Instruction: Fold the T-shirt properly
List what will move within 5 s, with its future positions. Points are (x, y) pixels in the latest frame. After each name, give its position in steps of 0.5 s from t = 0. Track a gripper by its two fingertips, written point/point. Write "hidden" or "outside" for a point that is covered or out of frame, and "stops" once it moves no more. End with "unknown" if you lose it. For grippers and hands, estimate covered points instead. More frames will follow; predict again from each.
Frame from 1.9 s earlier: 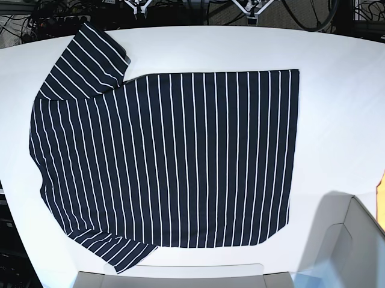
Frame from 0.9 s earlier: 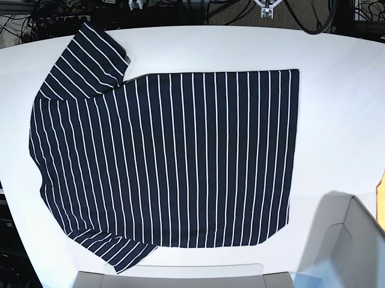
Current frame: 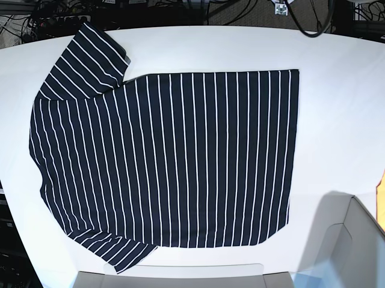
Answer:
left gripper: outside (77, 22)/(84, 22) (83, 55)/(91, 56) (74, 76)/(82, 75) (42, 79)/(50, 79) (10, 107)/(17, 108) (5, 131)/(13, 131) (26, 77)/(35, 77) (49, 76)/(58, 75) (53, 76)/(62, 75) (58, 70)/(67, 70)
right gripper: (276, 14)/(285, 14) (300, 24)/(308, 24) (307, 62)/(313, 63) (290, 83)/(296, 85) (264, 93)/(274, 96) (273, 137)/(281, 140) (275, 168)/(284, 171) (283, 145)/(292, 149) (292, 134)/(302, 137) (296, 130)/(304, 134) (300, 126)/(309, 130)

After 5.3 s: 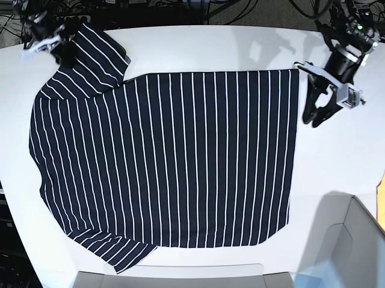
navy white-striped T-shirt: (161, 154) (161, 154) (161, 154) (161, 154) (161, 154) (164, 146) (168, 139) (169, 147) (170, 155) (170, 162) (170, 167)
left gripper: (64, 66)/(73, 65) (76, 62)/(84, 60) (76, 61)/(82, 59) (75, 62)/(80, 60) (73, 62)/(78, 61) (62, 60)/(66, 59) (42, 61)/(46, 60) (48, 89)/(52, 87) (57, 114)/(61, 112) (64, 138)/(68, 136) (63, 158)/(67, 156)
right gripper: (305, 122)/(314, 126) (314, 101)/(323, 104) (308, 77)/(315, 79) (299, 80)/(304, 83) (289, 82)/(292, 87) (298, 72)/(301, 76) (313, 79)/(315, 83) (313, 99)/(315, 104) (311, 117)/(313, 122) (309, 135)/(312, 139) (306, 146)/(309, 150)

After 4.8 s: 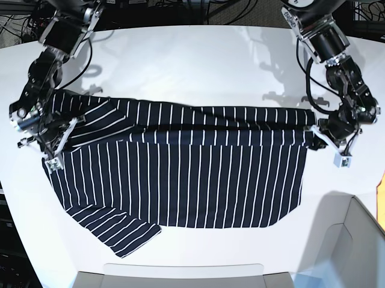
navy white-striped T-shirt: (170, 166) (171, 168) (171, 169) (171, 169) (171, 169) (174, 160) (181, 140) (188, 119) (188, 112) stops
left gripper: (63, 151)/(66, 148) (64, 170)/(68, 167) (70, 175)/(74, 172) (66, 165)/(70, 163) (61, 156)/(66, 153) (62, 139)/(66, 136) (70, 113)/(75, 110) (78, 86)/(83, 83) (63, 97)/(69, 92) (57, 145)/(64, 139) (72, 158)/(78, 152)
right gripper: (309, 142)/(312, 147) (301, 151)/(304, 155) (295, 152)/(299, 158) (291, 147)/(295, 153) (286, 142)/(290, 148) (288, 128)/(292, 134) (299, 101)/(303, 106) (311, 74)/(314, 79) (315, 65)/(320, 70) (326, 86)/(331, 91) (329, 101)/(336, 106)

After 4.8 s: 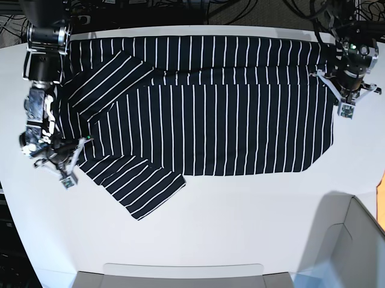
left gripper: (73, 166)/(80, 158) (70, 147)/(75, 141) (70, 136)/(74, 131) (80, 154)/(85, 148) (91, 172)/(96, 165) (95, 176)/(100, 169) (98, 176)/(102, 169) (100, 176)/(103, 170) (100, 175)/(103, 170) (100, 175)/(103, 170) (96, 182)/(99, 178)
right gripper: (331, 98)/(337, 103) (327, 105)/(334, 110) (323, 110)/(330, 115) (317, 114)/(324, 118) (312, 117)/(319, 122) (308, 131)/(314, 136) (304, 147)/(309, 154) (301, 163)/(304, 172) (299, 158)/(302, 164) (298, 158)/(302, 163) (301, 157)/(304, 162)

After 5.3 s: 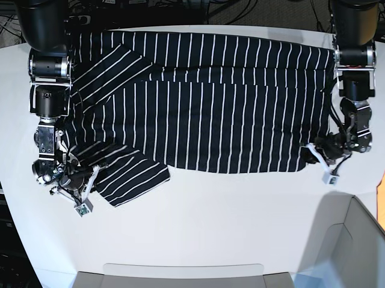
navy white-striped T-shirt: (189, 106) (191, 107) (191, 103) (190, 97) (190, 91) (188, 82) (188, 80) (187, 77) stops
left gripper: (93, 188)/(96, 184) (91, 187)/(94, 182) (84, 171)/(87, 167) (77, 152)/(80, 149) (69, 133)/(72, 130) (67, 114)/(70, 110) (67, 96)/(70, 92) (67, 77)/(70, 74) (61, 67)/(64, 63) (65, 67)/(71, 60) (69, 68)/(75, 60)
right gripper: (303, 156)/(306, 161) (311, 159)/(314, 164) (318, 148)/(321, 153) (323, 139)/(326, 144) (327, 131)/(330, 136) (323, 115)/(326, 120) (323, 110)/(326, 114) (324, 104)/(327, 109) (318, 89)/(321, 95) (327, 85)/(331, 91) (330, 83)/(335, 90)

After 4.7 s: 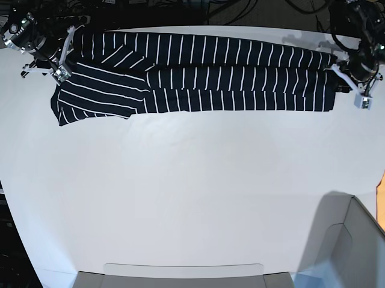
navy white-striped T-shirt: (186, 74) (186, 74) (186, 74) (186, 74) (185, 75) (184, 77) (194, 79) (207, 83) (203, 84) (189, 83) (179, 82)
left gripper: (69, 67)/(75, 59) (69, 69)/(75, 60) (69, 71)/(76, 61) (71, 71)/(77, 61) (72, 71)/(78, 61) (72, 71)/(78, 61) (73, 72)/(79, 63) (74, 73)/(80, 66) (75, 74)/(80, 68) (76, 78)/(81, 72) (77, 80)/(82, 74)
right gripper: (334, 86)/(339, 92) (328, 81)/(332, 88) (331, 84)/(336, 92) (330, 82)/(334, 90) (324, 84)/(327, 90) (320, 90)/(323, 96) (331, 92)/(334, 97) (347, 100)/(350, 106) (325, 100)/(328, 105) (262, 93)/(265, 98) (214, 88)/(217, 93)

